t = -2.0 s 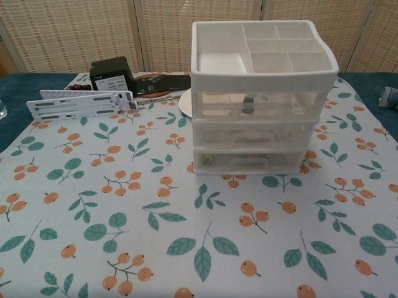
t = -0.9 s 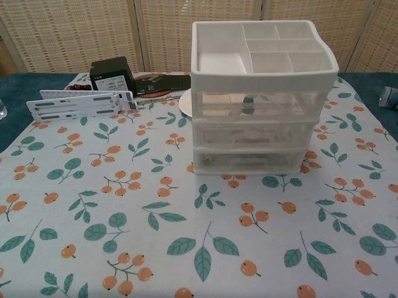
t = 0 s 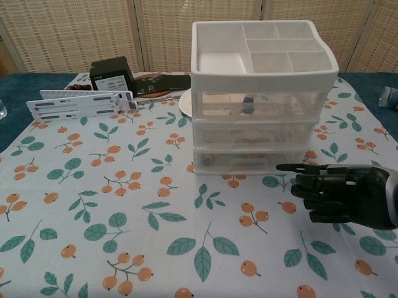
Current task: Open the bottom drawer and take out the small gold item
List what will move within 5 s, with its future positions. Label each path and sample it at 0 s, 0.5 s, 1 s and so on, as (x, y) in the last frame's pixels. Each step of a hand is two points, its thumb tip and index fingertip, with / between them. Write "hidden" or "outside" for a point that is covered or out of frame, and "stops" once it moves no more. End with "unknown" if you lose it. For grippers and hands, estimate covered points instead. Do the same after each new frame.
clear plastic drawer: (248, 148) (248, 148) (248, 148) (247, 147) (245, 147) (244, 150) (243, 158) stops
gold binder clip: (208, 159) (208, 159) (208, 159) (207, 158) (204, 157) (204, 159) (203, 163) stops
fluffy tan plush keychain: (252, 146) (252, 146) (252, 146) (252, 146) (250, 146) (250, 148) (250, 155) stops
black and silver robot hand: (297, 179)/(277, 167) (264, 175)/(249, 168) (248, 177)/(235, 169) (241, 177)/(229, 169) (237, 177)/(226, 169) (237, 181)/(224, 173) (237, 191)/(221, 183) (242, 197)/(223, 186) (255, 204)/(237, 189) (292, 181)/(261, 158) (298, 184)/(272, 165)

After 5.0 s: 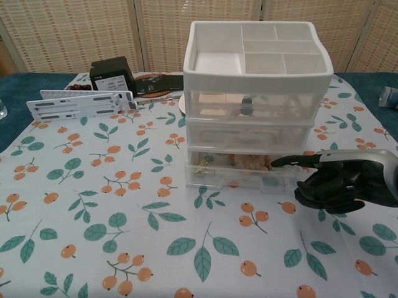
clear plastic drawer: (243, 161) (242, 168) (238, 188) (239, 197) stops
gold binder clip: (203, 166) (200, 173) (193, 192) (191, 202) stops
fluffy tan plush keychain: (250, 158) (250, 165) (248, 185) (248, 194) (248, 194) (248, 194) (248, 195) (254, 196) (265, 194) (269, 193) (269, 194)
black and silver robot hand: (298, 184)/(272, 165) (297, 195)/(266, 183) (300, 219)/(261, 206) (305, 225)/(261, 210) (295, 185)/(249, 175) (262, 161)/(220, 165) (255, 175)/(223, 182) (264, 186)/(239, 196) (287, 190)/(263, 201) (262, 188)/(234, 194) (225, 189)/(195, 191)

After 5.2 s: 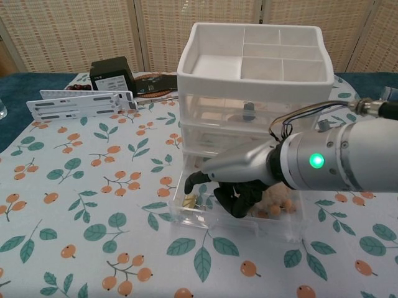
gold binder clip: (191, 202) (194, 203) (211, 202) (211, 202) (211, 202) (211, 202) (211, 202) (211, 202) (211, 202) (212, 203) (214, 206)
black and silver robot hand: (216, 191)/(187, 192) (218, 198)/(190, 201) (236, 191)/(206, 194) (226, 161)/(195, 161) (231, 191)/(187, 155) (235, 204)/(192, 162) (234, 197)/(203, 176) (232, 203)/(207, 189) (227, 206)/(205, 192) (224, 210)/(205, 198) (222, 210)/(208, 201)

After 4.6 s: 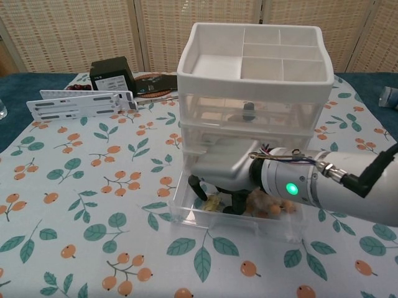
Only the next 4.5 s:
gold binder clip: (213, 204) (214, 206) (216, 209) (216, 207) (219, 198) (230, 186) (284, 181) (325, 182) (321, 181) (309, 167)
black and silver robot hand: (223, 210)/(205, 199) (222, 210)/(209, 202) (221, 210)/(211, 204) (222, 209)/(211, 201) (225, 199)/(215, 190) (237, 188)/(227, 178) (291, 185)/(279, 173) (332, 185)/(321, 174) (341, 183)/(319, 169) (365, 165)/(338, 150)

